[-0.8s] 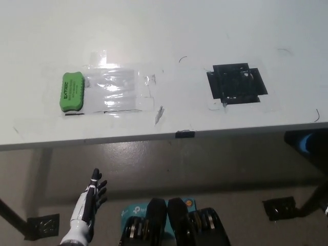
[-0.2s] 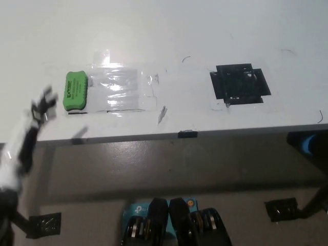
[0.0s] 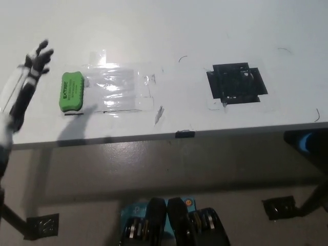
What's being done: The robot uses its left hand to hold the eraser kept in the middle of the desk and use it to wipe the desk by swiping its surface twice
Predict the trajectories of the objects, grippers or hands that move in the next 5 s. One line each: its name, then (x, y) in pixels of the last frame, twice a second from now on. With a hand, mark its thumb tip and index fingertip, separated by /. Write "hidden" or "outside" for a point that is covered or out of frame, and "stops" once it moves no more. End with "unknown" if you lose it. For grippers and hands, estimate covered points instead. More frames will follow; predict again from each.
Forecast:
green whiteboard eraser: (72, 92) (72, 92) (65, 88) (58, 86) (55, 86) (53, 86) (50, 87) (52, 90) (63, 91) (91, 85) (173, 86)
left robot hand: (52, 51)/(46, 42) (97, 68)/(78, 56) (102, 101)/(80, 79) (85, 98)/(61, 63) (86, 106)/(62, 68) (93, 121)/(70, 87) (90, 120)/(66, 90) (93, 116)/(67, 91) (105, 119)/(79, 93) (137, 117)/(110, 90) (217, 121)/(190, 92)

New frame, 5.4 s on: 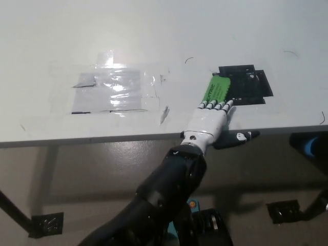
green whiteboard eraser: (215, 95) (217, 94) (179, 88) (133, 86) (105, 88) (86, 90) (85, 88) (83, 84) (79, 86) stops
left robot hand: (259, 133)/(232, 101) (258, 134)/(234, 101) (217, 120)/(194, 91) (172, 108)/(146, 85) (144, 108)/(117, 87) (126, 110)/(99, 89) (123, 109)/(96, 87) (117, 106)/(90, 83) (118, 89)/(92, 59) (134, 97)/(107, 57) (151, 175)/(124, 124)

